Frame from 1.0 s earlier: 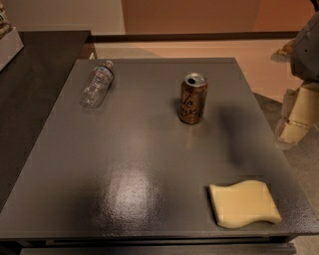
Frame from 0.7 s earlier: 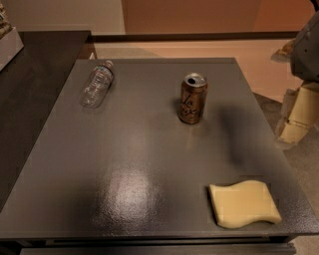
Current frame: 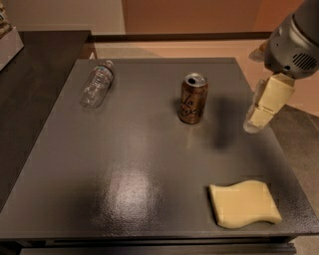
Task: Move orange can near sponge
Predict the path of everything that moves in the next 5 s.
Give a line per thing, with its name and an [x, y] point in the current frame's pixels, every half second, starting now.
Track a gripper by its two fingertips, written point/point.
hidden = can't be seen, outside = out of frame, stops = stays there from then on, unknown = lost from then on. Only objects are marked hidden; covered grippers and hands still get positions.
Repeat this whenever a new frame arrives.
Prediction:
orange soda can: [193, 99] [193, 99] [193, 99] [193, 98] [193, 97] [197, 96] [208, 97] [220, 106] [226, 117] [228, 127] [228, 134]
robot gripper: [251, 128]/[252, 56] [228, 116]/[233, 53] [210, 110]/[218, 53] [203, 106]/[209, 60] [195, 102]/[200, 68] [194, 100]/[198, 73] [205, 101]/[208, 73] [216, 110]/[219, 81] [224, 122]/[225, 91] [226, 134]/[227, 100] [226, 141]/[226, 108]

